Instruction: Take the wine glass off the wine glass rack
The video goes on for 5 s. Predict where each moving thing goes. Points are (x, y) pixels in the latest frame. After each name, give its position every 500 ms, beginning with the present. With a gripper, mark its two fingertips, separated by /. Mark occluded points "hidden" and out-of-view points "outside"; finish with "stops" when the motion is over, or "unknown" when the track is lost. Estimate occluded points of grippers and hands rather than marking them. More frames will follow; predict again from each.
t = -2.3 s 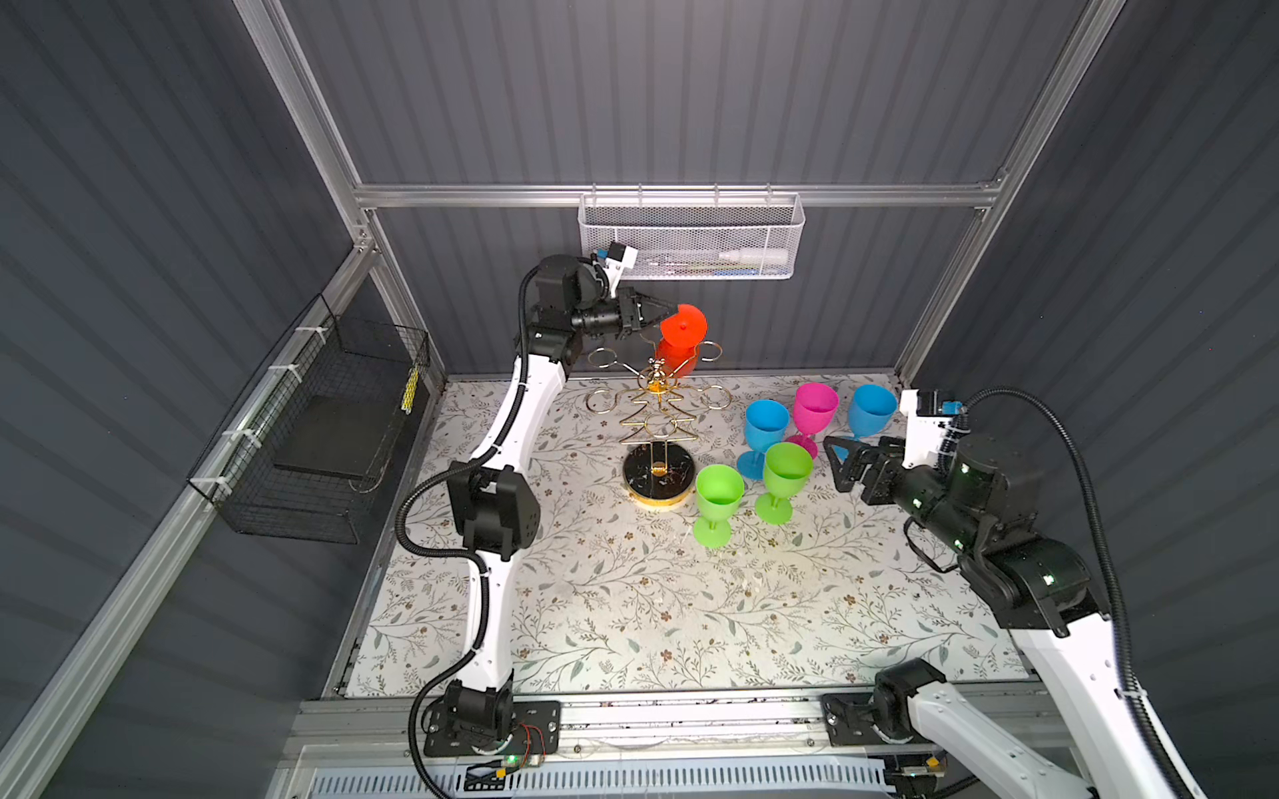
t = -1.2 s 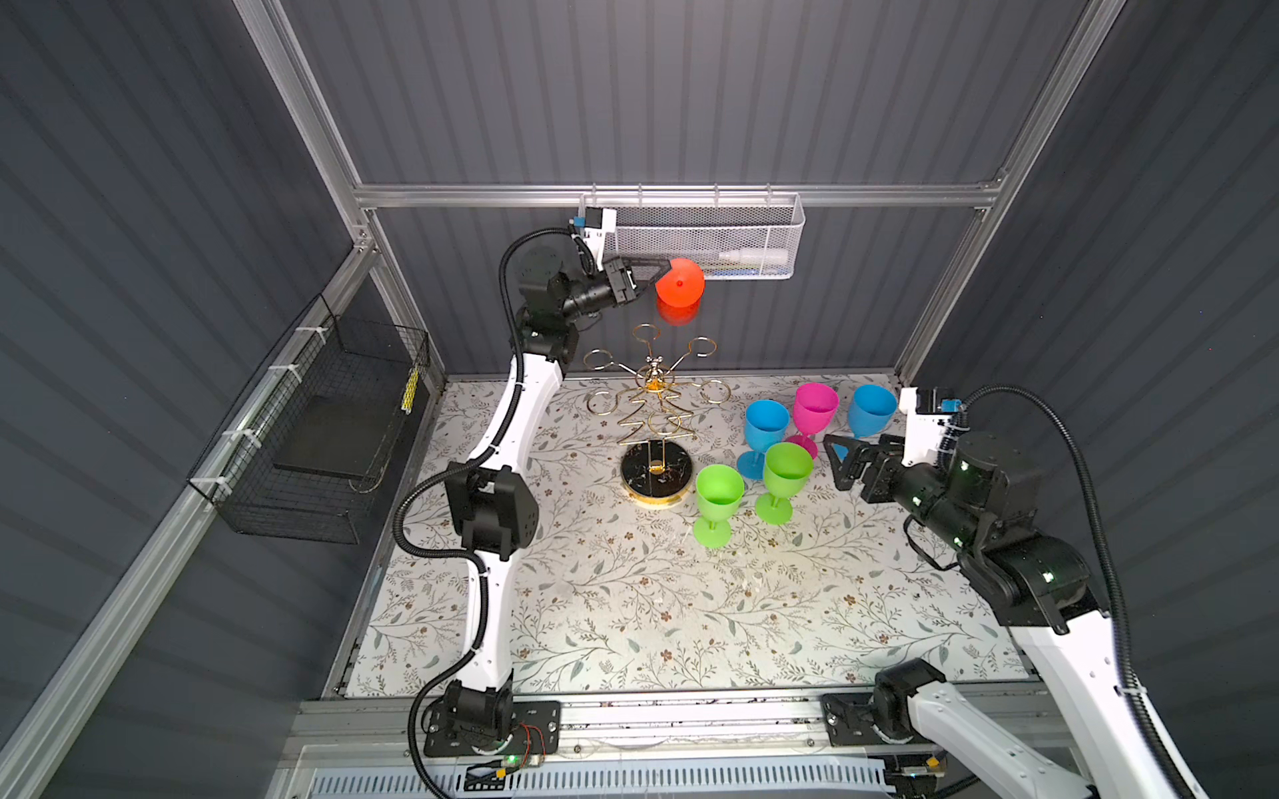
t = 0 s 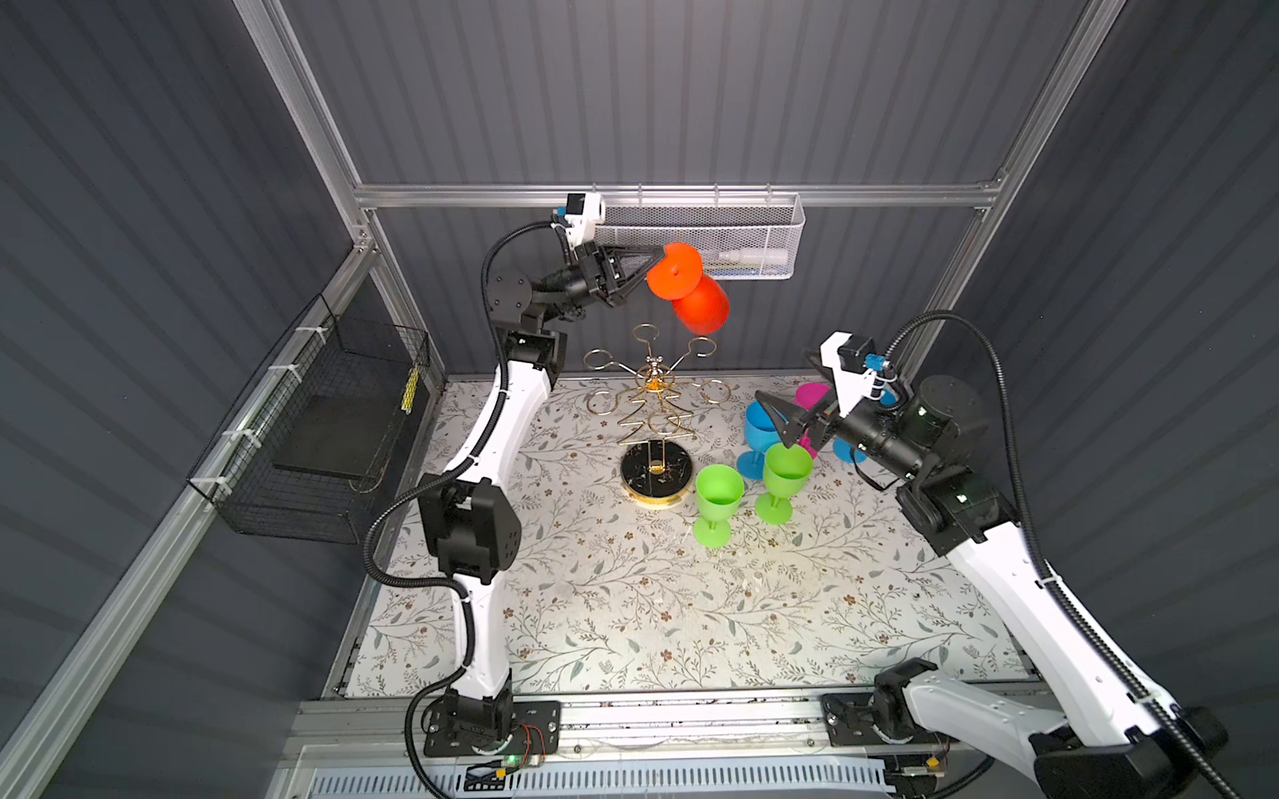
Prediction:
red wine glass: (691, 294) (696, 313) (699, 326) (696, 325) (693, 325) (700, 332) (706, 363) (711, 400) (716, 436) (709, 448) (705, 441)
robot's left gripper: (663, 252)/(662, 251) (668, 275)/(668, 275) (667, 284)/(667, 284) (666, 286)/(665, 286) (664, 286)/(664, 285) (668, 289)/(663, 284) (664, 293)/(661, 291) (640, 349)/(656, 374) (646, 370)/(660, 400) (656, 377)/(668, 410) (666, 391)/(672, 410)
robot's right gripper: (756, 393)/(801, 351) (713, 385)/(750, 334) (698, 365)/(734, 316) (682, 353)/(718, 306) (681, 351)/(711, 313) (688, 360)/(719, 324) (709, 397)/(740, 364) (723, 455)/(752, 432) (702, 467)/(730, 447) (692, 471)/(720, 451) (683, 476)/(710, 456)

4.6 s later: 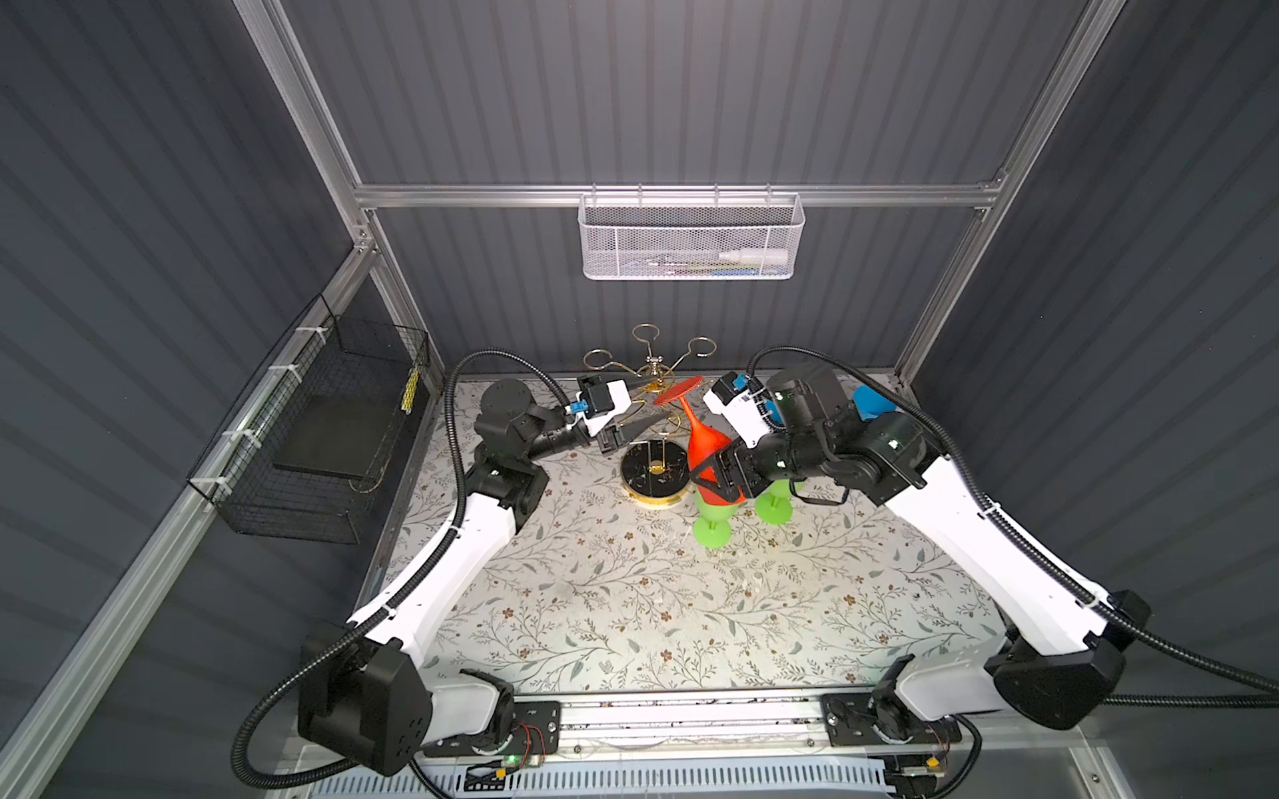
red wine glass: (707, 449) (705, 439) (702, 428) (700, 409) (696, 402) (695, 403) (697, 403) (712, 417) (687, 485) (674, 543) (665, 552)
robot's left gripper: (659, 380)/(670, 412) (668, 395)/(671, 405) (667, 393)/(667, 394) (643, 375)/(644, 376) (641, 381)/(642, 381) (640, 383)/(641, 384) (628, 380)/(638, 387) (558, 379)/(612, 397) (474, 423)/(531, 416) (466, 430)/(523, 421) (465, 434)/(521, 424)
robot's right gripper: (689, 472)/(717, 452) (682, 476)/(709, 456) (672, 470)/(709, 443) (755, 452)/(791, 423) (741, 426)/(767, 413) (735, 401)/(735, 401) (734, 402)/(734, 402) (766, 407)/(767, 407) (710, 479)/(711, 478) (689, 522)/(689, 521) (679, 527)/(679, 527)

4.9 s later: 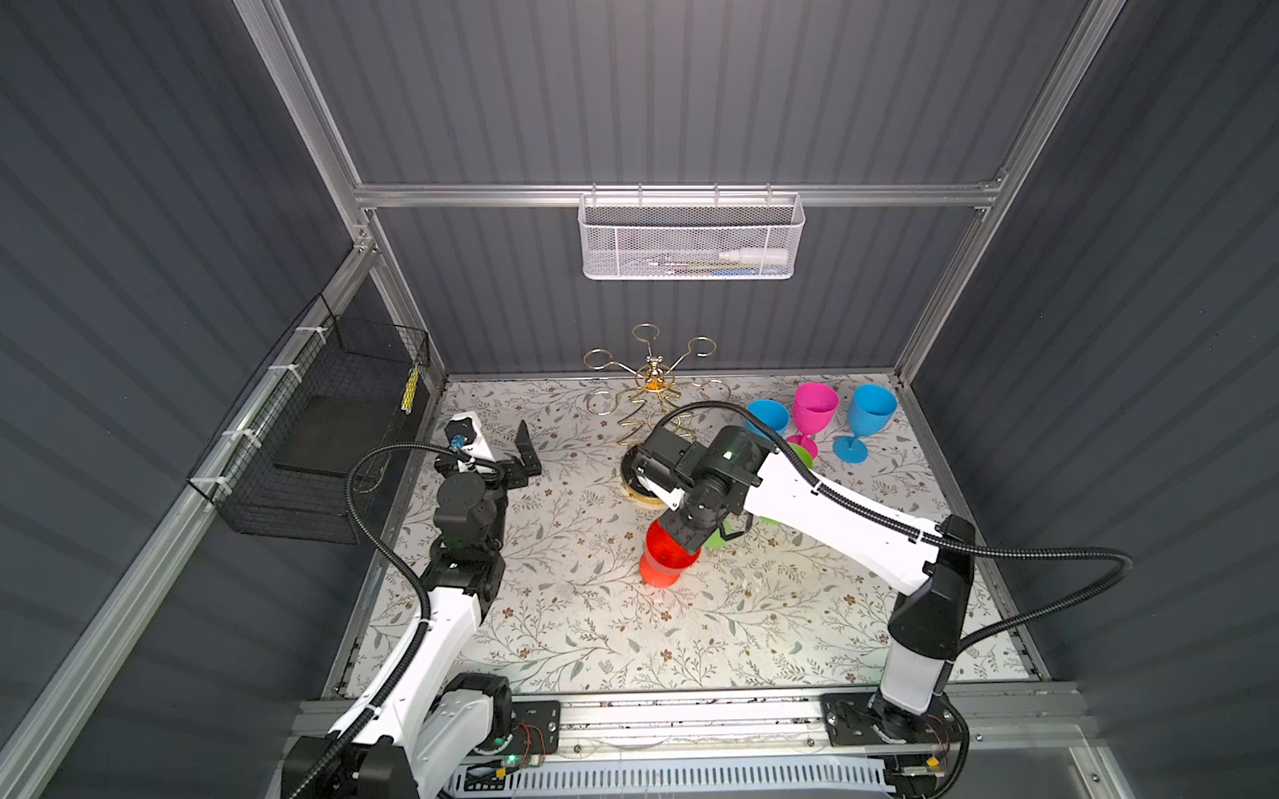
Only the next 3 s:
robot's left gripper: (466, 434)/(522, 424) (463, 435)/(520, 424) (467, 447)/(522, 437) (486, 485)/(538, 479) (492, 489)/(543, 485) (500, 500)/(548, 499) (497, 498)/(545, 496)
robot's right gripper: (681, 526)/(681, 526) (667, 533)/(675, 524) (681, 505)/(718, 477) (804, 462)/(857, 458) (836, 477)/(887, 483) (835, 482)/(885, 486) (832, 470)/(881, 473)

